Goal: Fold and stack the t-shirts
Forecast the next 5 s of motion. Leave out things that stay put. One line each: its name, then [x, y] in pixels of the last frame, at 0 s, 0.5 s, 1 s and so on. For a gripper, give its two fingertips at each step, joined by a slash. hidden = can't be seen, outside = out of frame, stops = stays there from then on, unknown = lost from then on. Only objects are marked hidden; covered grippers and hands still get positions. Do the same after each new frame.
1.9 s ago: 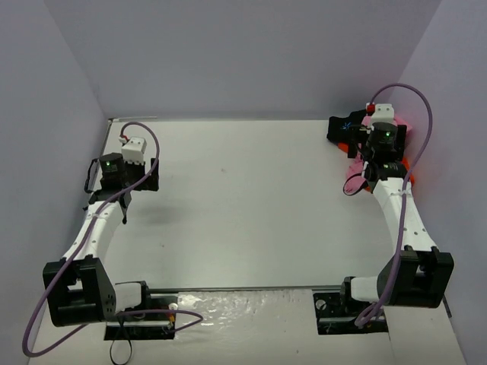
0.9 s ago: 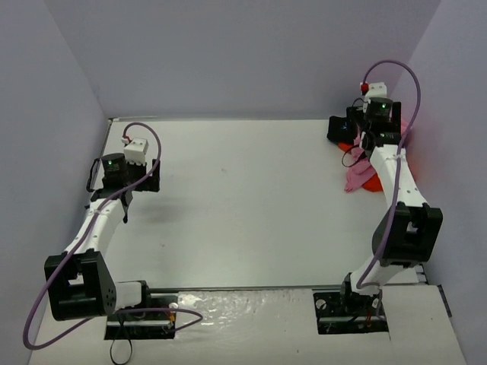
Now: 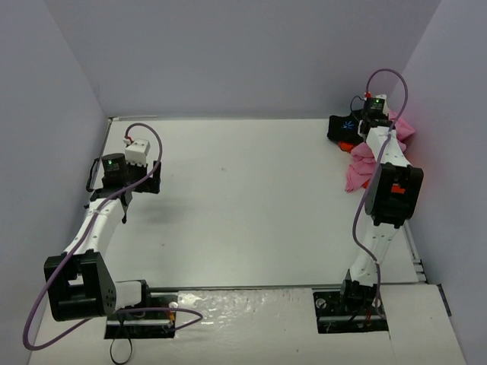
pink t-shirt: [378, 149] [364, 142] [232, 185] [231, 201] stops
robot's left gripper: [133, 175]/[159, 180] [134, 176]/[160, 180] [134, 176]/[160, 181] [135, 171]/[161, 177] [169, 177]/[178, 182] [183, 188]/[194, 198] [206, 188]/[214, 201] [215, 191]/[222, 202] [219, 191]/[226, 202] [223, 197]/[224, 199] [222, 194]/[223, 196]
robot's right gripper: [384, 142]/[386, 142] [354, 120]/[355, 119] [271, 152]/[279, 143] [284, 165]/[304, 146] [273, 176]/[290, 154] [291, 170]/[310, 151] [299, 168]/[320, 151] [299, 172]/[321, 156] [299, 172]/[320, 156] stops

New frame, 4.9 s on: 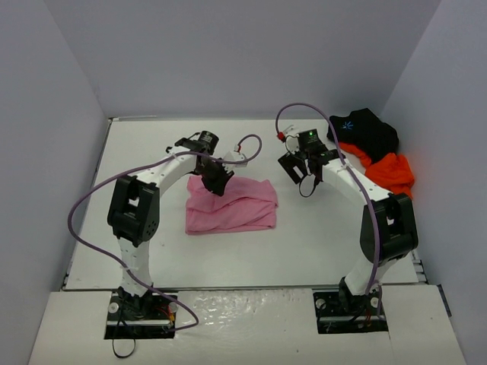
pink t-shirt: [231, 204] [231, 204] [231, 204] [231, 204] [231, 204] [231, 204] [230, 204] [229, 203] [220, 197] [210, 191] [212, 195]
robot's left gripper: [223, 195]/[223, 196] [220, 179]/[221, 181] [219, 174]/[222, 180] [213, 192]/[216, 199] [213, 195]/[216, 202] [219, 196]/[222, 203] [220, 200]/[222, 205] [217, 189]/[217, 191] [204, 138]/[205, 140] [213, 147]/[215, 149] [231, 158]/[240, 173]
robot's right gripper: [297, 174]/[318, 158] [285, 176]/[304, 157] [275, 186]/[291, 165] [283, 183]/[301, 163] [285, 181]/[304, 161] [286, 182]/[304, 162] [286, 182]/[304, 163] [286, 185]/[305, 165] [278, 188]/[295, 167] [273, 188]/[290, 166] [279, 192]/[295, 171]

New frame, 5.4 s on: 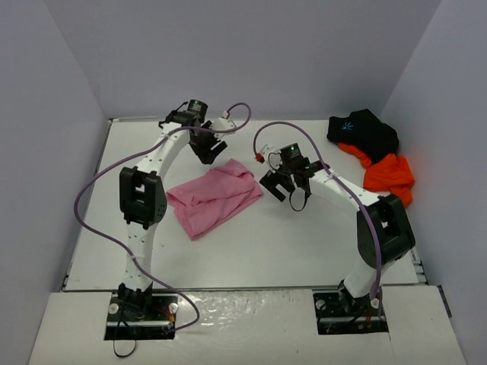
robot's left gripper: [204, 152]/[212, 164] [209, 166]/[213, 175] [215, 169]/[218, 179] [212, 171]/[215, 180] [211, 172]/[213, 181] [212, 178]/[213, 180] [213, 176]/[214, 179] [214, 176]/[215, 180] [216, 171]/[218, 175] [214, 171]/[215, 176] [210, 169]/[211, 173]
robot's right gripper: [277, 192]/[293, 171] [278, 193]/[294, 173] [281, 192]/[297, 172] [283, 191]/[299, 171] [282, 191]/[299, 171] [283, 191]/[299, 172] [283, 189]/[300, 170] [282, 186]/[298, 169] [284, 171]/[303, 155] stops

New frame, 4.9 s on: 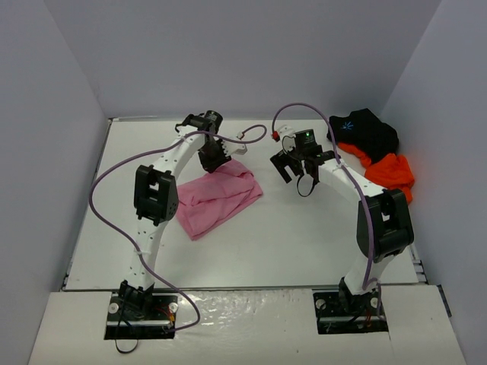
pink t-shirt: [214, 198] [214, 198] [214, 198] [214, 198] [214, 198] [214, 198] [213, 195] [207, 183] [204, 184] [203, 185] [197, 181]
robot's left gripper: [210, 169]/[212, 173] [209, 172]/[211, 176] [211, 173]/[212, 177] [214, 176]/[215, 180] [210, 183]/[211, 186] [210, 179]/[210, 181] [208, 161]/[209, 162] [187, 128]/[188, 129] [172, 129]/[173, 130] [168, 128]/[169, 129] [154, 118]/[156, 120]
robot's right gripper: [285, 173]/[304, 158] [285, 173]/[304, 158] [285, 174]/[304, 159] [285, 173]/[304, 158] [285, 173]/[304, 158] [285, 173]/[304, 158] [284, 174]/[303, 158] [264, 160]/[283, 145] [226, 168]/[239, 153] [221, 165]/[225, 160] [225, 168]/[226, 167]

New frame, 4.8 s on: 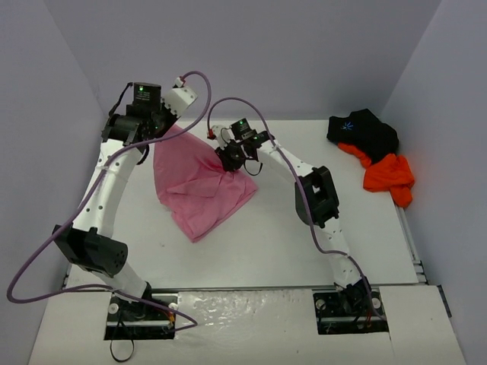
pink t-shirt: [199, 182] [195, 178] [195, 164] [194, 160] [196, 152] [198, 136] [187, 141] [181, 155] [162, 172] [155, 187] [159, 192]
robot's left gripper: [158, 122]/[160, 124] [145, 120]/[147, 122] [137, 118]/[139, 120] [129, 112]/[131, 114] [125, 114]/[127, 115] [111, 104]/[114, 106] [98, 94]/[101, 95] [89, 93]/[92, 94] [87, 94]/[90, 95] [85, 92]/[88, 93] [91, 103]/[94, 104]
robot's right gripper: [225, 169]/[227, 167] [225, 165]/[225, 164] [228, 144]/[229, 142] [230, 146]/[235, 140] [235, 140]/[245, 130] [244, 110]/[257, 100] [245, 120]/[258, 109] [249, 120]/[265, 107] [258, 190]/[263, 173] [268, 170]/[274, 149] [212, 180]/[217, 163]

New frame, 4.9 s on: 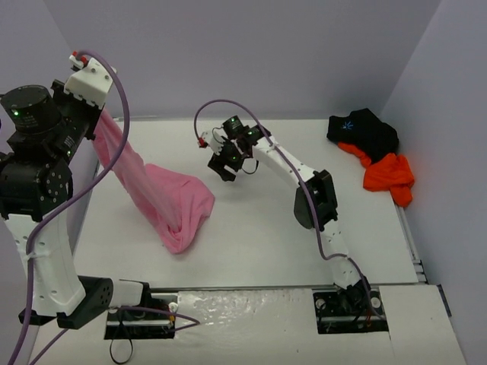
pink t-shirt: [157, 190] [165, 199] [166, 198] [168, 201] [157, 197] [144, 223] [188, 214] [199, 171] [180, 195] [172, 215] [184, 199]
robot's left gripper: [87, 100]/[90, 102] [135, 126]/[137, 128] [126, 114]/[129, 116] [155, 128]/[157, 130] [118, 113]/[121, 115] [53, 121]/[57, 122] [209, 121]/[210, 123] [97, 59]/[100, 61] [124, 80]/[127, 82] [192, 100]/[193, 102] [190, 72]/[192, 74]
robot's right gripper: [223, 180]/[228, 164] [183, 164]/[188, 144] [180, 176]/[185, 158] [180, 187]/[183, 170] [206, 178]/[211, 162] [211, 186]/[216, 170] [286, 132]/[299, 119] [291, 125]/[306, 113] [278, 144]/[291, 130] [268, 159]/[277, 142] [266, 173]/[274, 159]

